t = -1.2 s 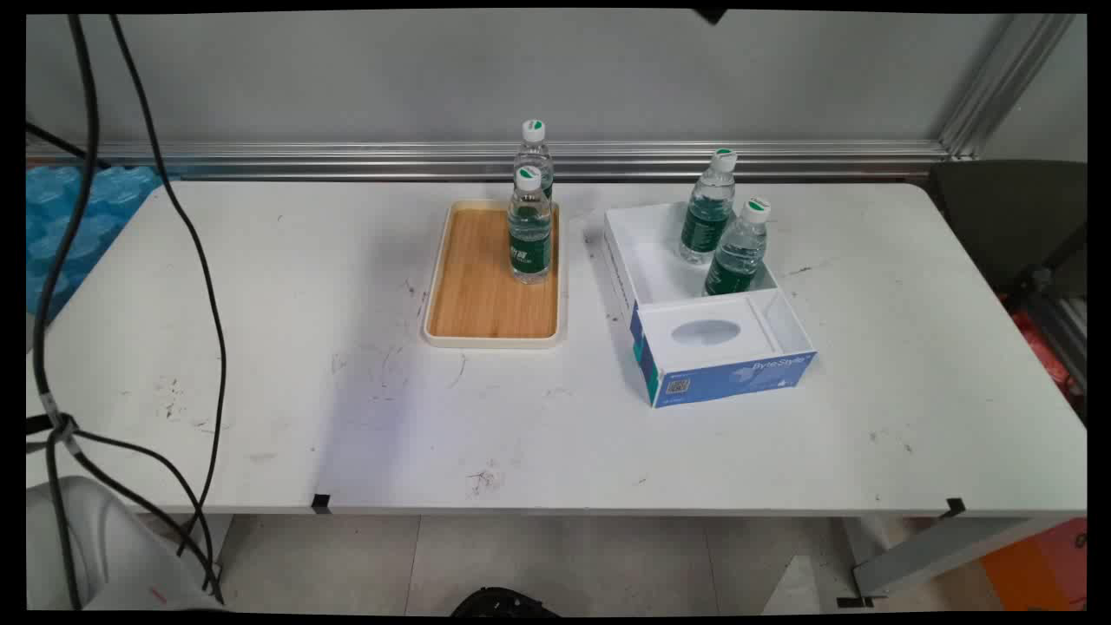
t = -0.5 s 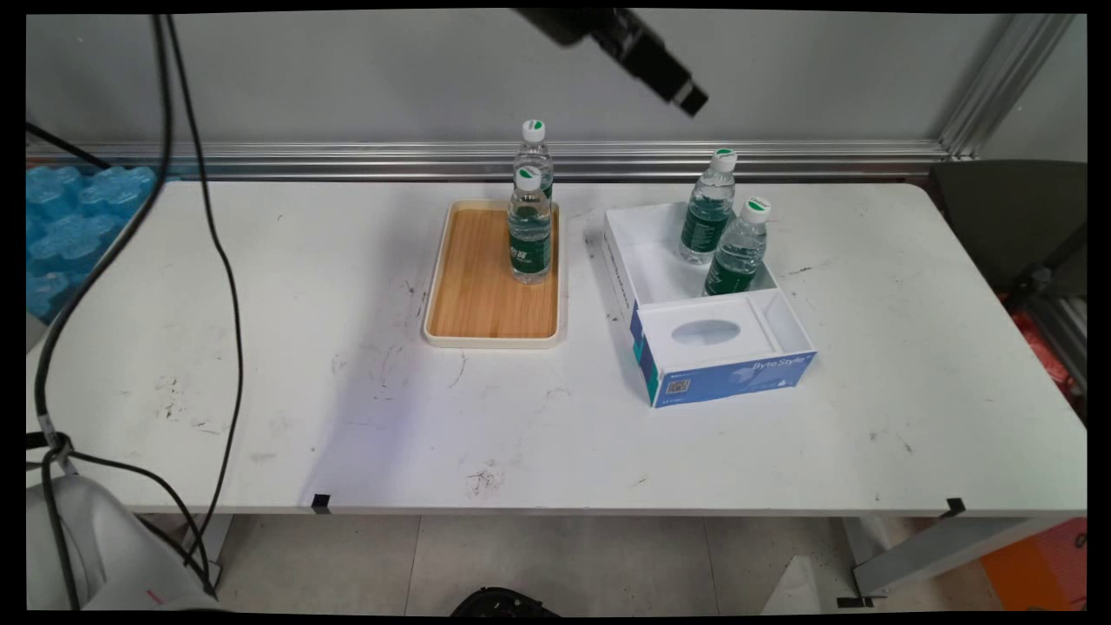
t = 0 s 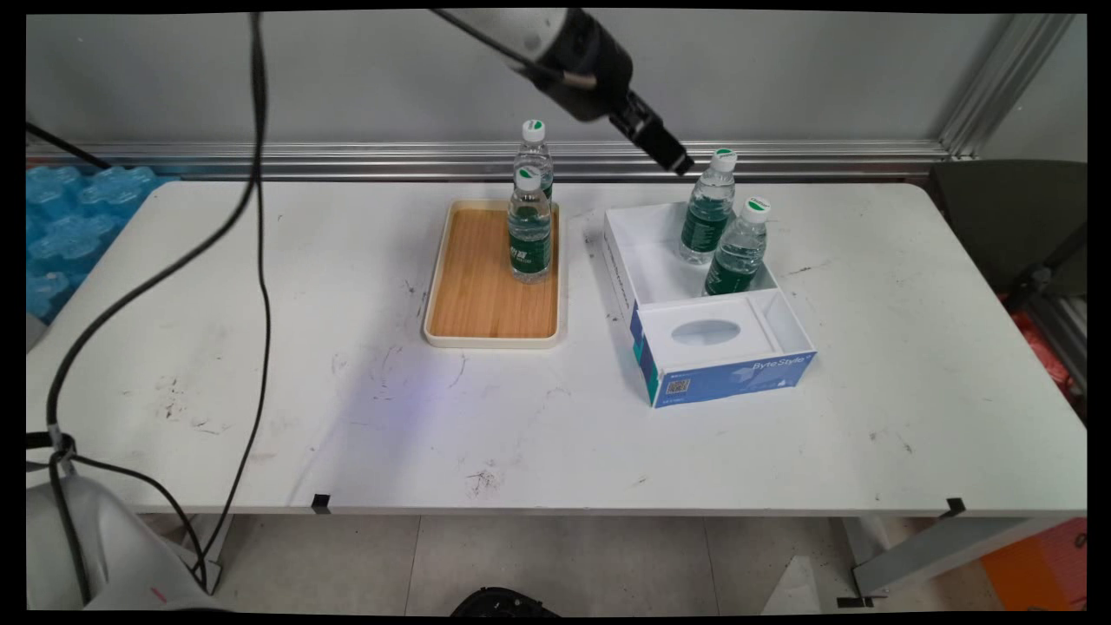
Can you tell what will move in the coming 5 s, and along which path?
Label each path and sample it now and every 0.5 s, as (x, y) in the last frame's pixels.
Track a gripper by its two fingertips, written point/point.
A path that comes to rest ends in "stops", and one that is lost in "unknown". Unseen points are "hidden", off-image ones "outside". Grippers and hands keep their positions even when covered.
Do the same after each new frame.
water bottle with green label: (708, 208) (708, 208) (708, 208) (708, 208) (708, 207) (712, 193) (719, 161) (689, 105) (607, 66) (518, 45) (470, 60)
robot gripper: (686, 172)/(679, 156) (695, 193)/(688, 173) (705, 214)/(698, 189) (722, 220)/(714, 194) (732, 217)/(723, 193) (736, 201)/(728, 181) (744, 170)/(735, 151) (715, 112)/(709, 95) (633, 67)/(630, 52) (544, 44)/(544, 29) (495, 60)/(497, 44)

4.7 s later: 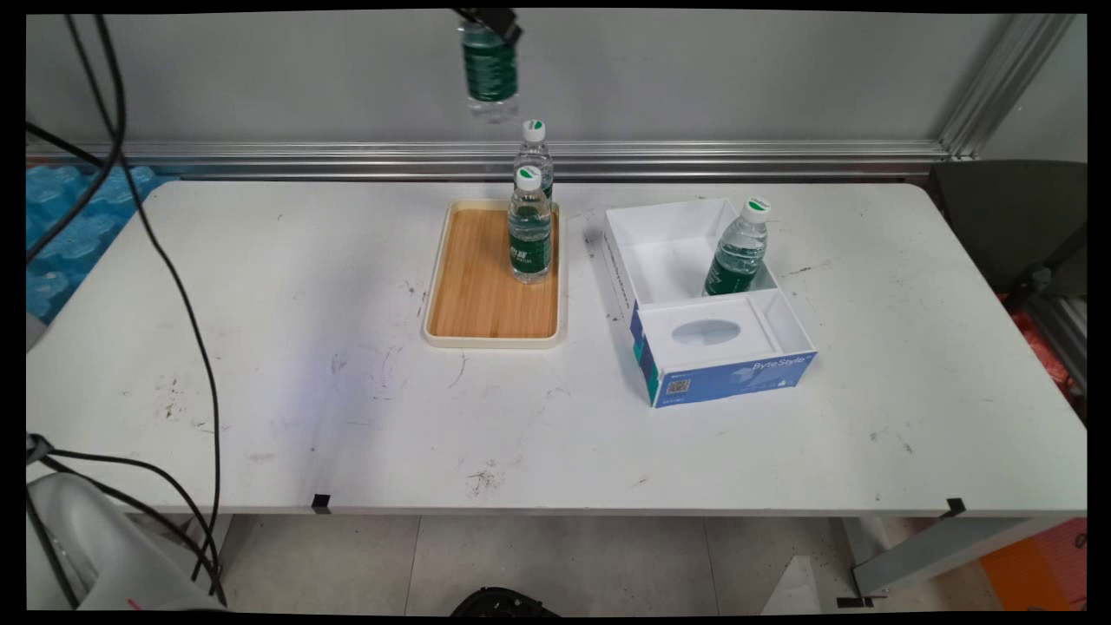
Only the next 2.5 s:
water bottle with green label: (490, 40) (460, 70) (436, 101) (454, 140) (470, 171) (477, 184)
robot gripper: (516, 38)/(517, 23) (485, 72)/(487, 55) (460, 106)/(462, 89) (475, 147)/(478, 131) (487, 180)/(492, 165) (491, 194)/(498, 179)

